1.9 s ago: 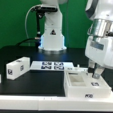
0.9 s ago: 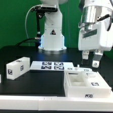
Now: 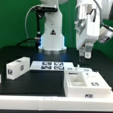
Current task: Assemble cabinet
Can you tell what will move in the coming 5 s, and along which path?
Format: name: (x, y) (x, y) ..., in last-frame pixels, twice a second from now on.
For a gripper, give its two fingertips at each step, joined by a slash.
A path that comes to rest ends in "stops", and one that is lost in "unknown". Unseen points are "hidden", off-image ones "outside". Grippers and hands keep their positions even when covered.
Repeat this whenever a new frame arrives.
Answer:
gripper: (83, 61)/(87, 58) (84, 62)/(89, 60) (81, 64)/(94, 64) (76, 62)/(95, 62) (71, 63)/(93, 64) (63, 62)/(86, 63) (61, 63)/(83, 63) (70, 66)/(92, 66) (77, 70)/(96, 72) (77, 63)/(97, 64) (73, 64)/(93, 64)

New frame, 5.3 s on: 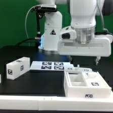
white cabinet door with handle: (78, 70) (78, 70) (78, 70) (78, 70) (78, 70) (77, 69) (78, 68) (80, 66) (81, 65) (80, 65) (79, 65)
gripper: (74, 64)/(94, 65) (71, 65)/(90, 66) (69, 66)/(88, 66) (68, 68)/(86, 69) (70, 68)/(82, 69) (76, 69)/(77, 69) (76, 64)/(77, 64) (75, 64)/(76, 64) (81, 63)/(82, 63) (80, 63)/(81, 63) (79, 63)/(79, 63)

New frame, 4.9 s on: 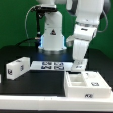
white cabinet door with handle: (80, 65) (76, 64) (73, 64) (71, 64) (72, 65) (72, 66) (71, 66) (68, 66) (69, 66) (70, 65) (71, 65)
gripper: (79, 63)/(80, 63) (76, 61)/(76, 61) (70, 62)/(70, 61) (70, 62)/(69, 61) (71, 63)/(71, 63) (71, 64)/(71, 63) (71, 64)/(70, 63) (67, 64)/(67, 63) (68, 63)/(68, 63) (70, 63)/(70, 62) (70, 63)/(70, 62)

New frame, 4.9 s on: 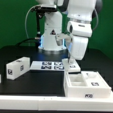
white cabinet door with handle: (71, 65) (71, 66) (71, 66) (72, 67) (71, 67) (73, 71) (72, 73) (73, 76) (74, 78) stops
white cabinet body: (87, 84) (87, 84) (87, 84) (87, 84) (86, 84) (86, 84) (85, 84) (84, 84) (84, 84) stops
white cabinet door with handle: (93, 79) (93, 79) (93, 79) (93, 79) (92, 79) (92, 79) (91, 78) (90, 79) (90, 79) stops
gripper: (70, 63)/(70, 62) (70, 63)/(70, 63) (70, 64)/(70, 64) (71, 64)/(70, 64) (70, 65)/(70, 64) (71, 70)/(71, 69) (71, 70)/(70, 70) (74, 76)/(73, 75) (73, 78)/(73, 77) (73, 79)/(73, 76) (74, 83)/(71, 72)

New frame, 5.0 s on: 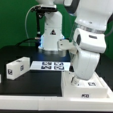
gripper: (74, 83)/(71, 72) (74, 83)/(71, 70) (74, 82)/(71, 70) (66, 62)/(73, 57) (63, 62)/(76, 59) (64, 62)/(84, 62) (68, 66)/(89, 66) (67, 75)/(88, 75) (65, 76)/(86, 76) (62, 81)/(83, 81) (70, 81)/(76, 81)

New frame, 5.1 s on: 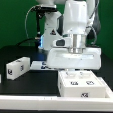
white cabinet door with handle: (72, 78) (74, 75) (77, 72) (77, 70) (77, 68) (70, 61) (69, 58) (69, 57) (70, 58) (71, 59) (72, 61)
white cabinet body: (81, 84) (83, 81) (85, 79) (85, 77) (84, 75) (78, 68) (76, 63) (76, 63) (78, 64) (78, 65) (80, 66)
white cabinet door with handle: (87, 78) (89, 75) (92, 74) (93, 72) (93, 70) (87, 63) (85, 60) (85, 60) (87, 60) (87, 61) (89, 61)
gripper: (70, 81)/(76, 81) (71, 77)/(77, 77) (78, 70)/(83, 70) (76, 62)/(82, 63) (78, 60)/(84, 61) (73, 50)/(80, 51) (74, 45)/(81, 46) (74, 43)/(80, 44) (74, 45)/(81, 45) (75, 46)/(81, 46) (73, 44)/(79, 44)

